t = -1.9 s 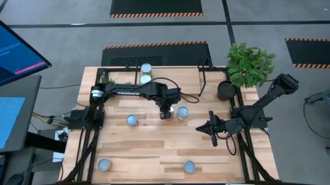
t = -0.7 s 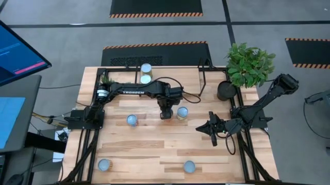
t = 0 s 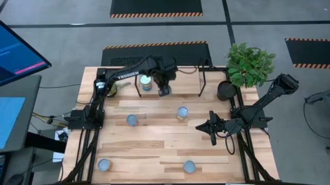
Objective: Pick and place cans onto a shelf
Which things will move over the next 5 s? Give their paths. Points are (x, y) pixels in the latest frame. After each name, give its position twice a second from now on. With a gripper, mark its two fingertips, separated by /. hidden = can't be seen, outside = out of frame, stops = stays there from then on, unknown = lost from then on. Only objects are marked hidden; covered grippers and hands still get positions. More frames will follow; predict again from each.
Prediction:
orange can: (166, 89) (159, 84) stops
robot's left gripper: (165, 85)/(165, 85) (158, 79)/(158, 79) (158, 78)/(158, 78) (158, 78)/(158, 78) (158, 78)/(158, 78) (157, 75)/(158, 78) (158, 74)/(159, 77) (172, 94)/(173, 98) (146, 128)/(145, 132) (124, 151)/(124, 151) (105, 173)/(105, 173)

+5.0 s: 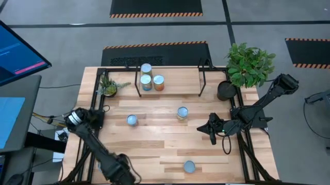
orange patterned can: (105, 165) (106, 164) (106, 163) hidden hidden (159, 125) stops
pink label can: (133, 121) (133, 121) (133, 121) (133, 121) (133, 121) (133, 121) (146, 116) stops
robot's left gripper: (105, 173)/(105, 173) (102, 170)/(102, 170) (111, 158)/(111, 158) (142, 130)/(142, 130) (143, 125)/(143, 125) (124, 128)/(124, 128) (128, 124)/(128, 124) (147, 121)/(147, 121) (144, 135)/(144, 135) stops
robot's right gripper: (197, 129)/(197, 129) (196, 130)/(196, 130) (196, 131)/(196, 131) (196, 131)/(196, 131) (197, 131)/(197, 131) (197, 132)/(197, 132) (198, 133)/(198, 132) (197, 132)/(197, 132) (194, 132)/(194, 132) (185, 121)/(185, 120) (177, 114)/(177, 113)

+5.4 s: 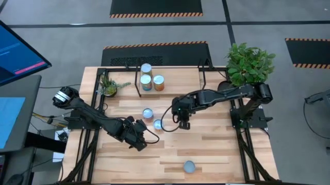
robot's right gripper: (177, 119)/(177, 115) (179, 120)/(180, 113) (181, 119)/(181, 112) (180, 115)/(180, 111) (170, 105)/(170, 104) (171, 81)/(171, 81) (172, 86)/(172, 85) (167, 88)/(167, 88) (168, 87)/(168, 87) stops

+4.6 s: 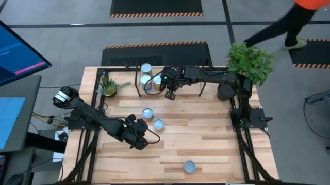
robot's left gripper: (146, 130)/(146, 130) (146, 130)/(146, 130) (146, 130)/(146, 130) (146, 130)/(146, 130) (146, 130)/(146, 130) (146, 130)/(146, 130) (146, 130)/(146, 130) (145, 130)/(145, 130) (146, 126)/(146, 126) (148, 121)/(148, 121) (146, 116)/(146, 119)
robot's right gripper: (168, 86)/(168, 85) (168, 88)/(169, 85) (168, 87)/(170, 83) (168, 86)/(169, 82) (171, 102)/(173, 99) (170, 116)/(170, 112) (167, 118)/(168, 114) (172, 126)/(173, 122) (183, 121)/(187, 118) (192, 125)/(196, 122) (200, 117)/(204, 115)

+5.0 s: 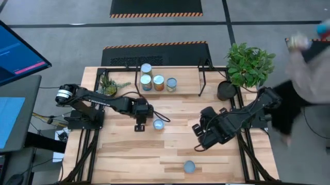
orange patterned can: (159, 125) (159, 125) (159, 125) (159, 125) (159, 125) (159, 125) (159, 125) (164, 120) (169, 115) (171, 113) (171, 113)
pink label can: hidden hidden hidden hidden (152, 113) (172, 111) (184, 110) stops
robot's left gripper: (146, 116)/(146, 119) (148, 115)/(148, 120) (146, 115)/(145, 117) (160, 112)/(160, 113) (137, 114)/(137, 114) (146, 120)/(146, 120) (153, 132)/(153, 132) (162, 132)/(162, 132) (167, 122)/(167, 122) (172, 130)/(172, 130) (171, 128)/(171, 128)
robot's right gripper: (200, 117)/(204, 115) (208, 119)/(212, 118) (212, 124)/(216, 123) (212, 124)/(216, 123) (213, 125)/(217, 124) (213, 126)/(217, 125) (214, 127)/(218, 126) (215, 129)/(219, 128) (215, 129)/(219, 128) (214, 130)/(218, 129) (201, 152)/(202, 148)

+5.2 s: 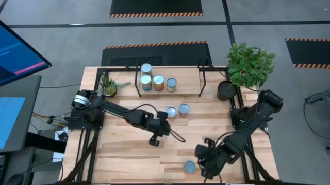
short silver-topped can: (189, 166) (189, 166) (198, 130) (204, 113) (205, 111) hidden hidden hidden hidden hidden hidden
robot's left gripper: (167, 131)/(167, 131) (141, 123)/(141, 123) (135, 121)/(135, 121) (134, 118)/(134, 118) (135, 115)/(135, 115) (137, 112)/(137, 112) (139, 114)/(139, 114) stops
robot's right gripper: (198, 164)/(199, 160) (191, 183)/(192, 182) (188, 146)/(188, 146) (188, 137)/(188, 136) (205, 123)/(206, 122) (197, 117)/(198, 116) (200, 116)/(201, 114) (202, 118)/(206, 112) (199, 117)/(203, 111) (200, 115)/(201, 114) (196, 121)/(196, 121)

